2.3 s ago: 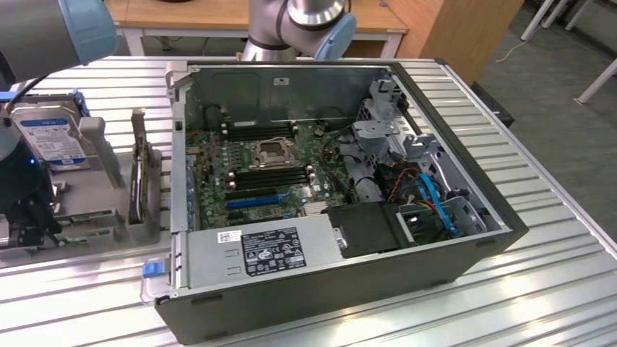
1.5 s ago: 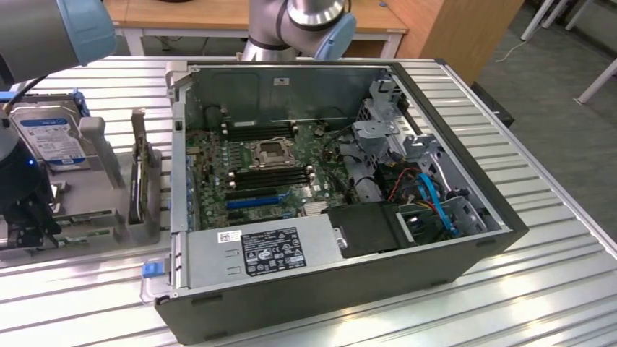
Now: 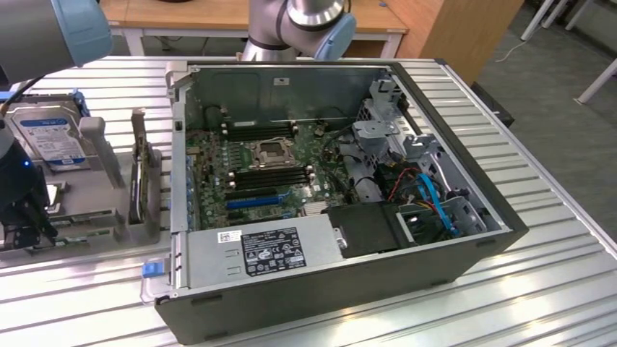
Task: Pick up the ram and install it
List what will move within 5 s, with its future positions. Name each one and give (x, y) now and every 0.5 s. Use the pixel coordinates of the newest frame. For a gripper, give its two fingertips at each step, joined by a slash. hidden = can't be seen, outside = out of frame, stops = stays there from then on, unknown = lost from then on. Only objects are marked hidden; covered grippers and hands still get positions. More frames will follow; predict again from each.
green RAM stick: (55, 242) (55, 242) (55, 242) (55, 242) (55, 242) (55, 242) (55, 242) (53, 239) (49, 234) (44, 227) (37, 218)
gripper: (48, 236)/(46, 243) (48, 236)/(46, 243) (47, 239)/(47, 241) (47, 239)/(47, 241) (47, 239)/(47, 240) (47, 239)/(47, 240) (47, 239)/(47, 240) (47, 239)/(47, 240) (41, 232)/(40, 233) (33, 223)/(32, 225) (25, 213)/(24, 215)

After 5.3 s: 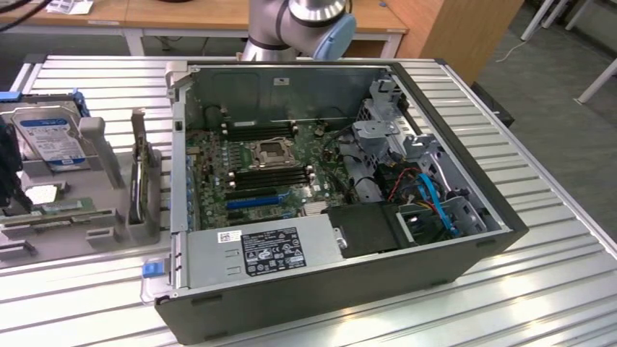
green RAM stick: (33, 213) (24, 185) (21, 164) (29, 154) (36, 144) (43, 134) (59, 129) (81, 128) (102, 126) (123, 125) (144, 124)
gripper: (22, 205)/(21, 206) (14, 176)/(14, 177) (3, 156)/(2, 157) (0, 142)/outside (8, 130)/(8, 131) (30, 125)/(29, 126) (52, 122)/(52, 123) (75, 121)/(75, 122) (97, 120)/(97, 121) (119, 120)/(118, 120) (139, 119)/(139, 120)

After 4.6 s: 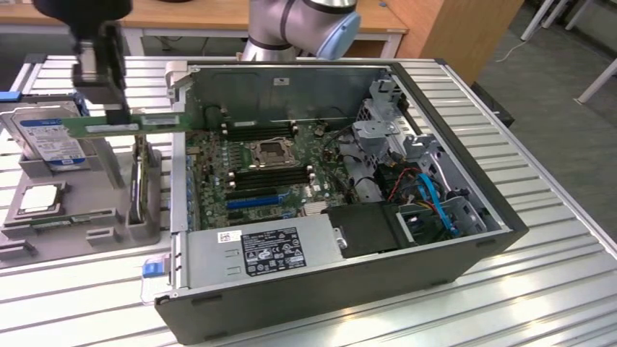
green RAM stick: (127, 124) (148, 124) (168, 123) (186, 122) (205, 121) (225, 120) (242, 119) (259, 118) (276, 118) (282, 112) (280, 103)
gripper: (123, 119)/(123, 120) (144, 118)/(143, 119) (164, 118)/(164, 119) (183, 117)/(183, 118) (203, 116)/(203, 117) (221, 115)/(221, 116) (239, 115)/(239, 115) (256, 114)/(256, 115) (273, 113)/(273, 114) (278, 107)/(278, 108) (275, 97)/(275, 98)

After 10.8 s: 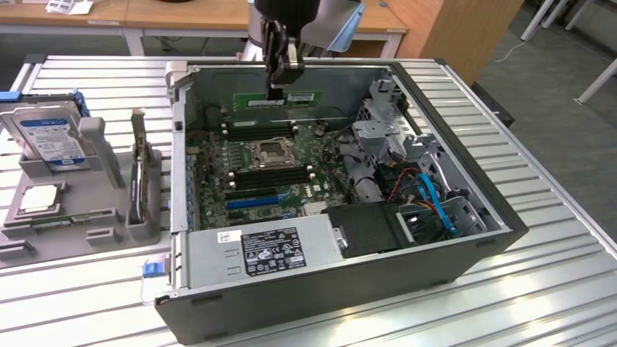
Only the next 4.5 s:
green RAM stick: (277, 101) (277, 105) (277, 107) (276, 112) (276, 117) (276, 121) (277, 125) (276, 129) (276, 133) (275, 138)
gripper: (273, 97)/(273, 98) (272, 101)/(273, 102) (272, 104)/(272, 105) (272, 109)/(272, 110) (271, 114)/(272, 114) (272, 118)/(272, 119) (272, 122)/(273, 123) (272, 126)/(273, 126) (271, 129)/(271, 130) (271, 134)/(271, 135)

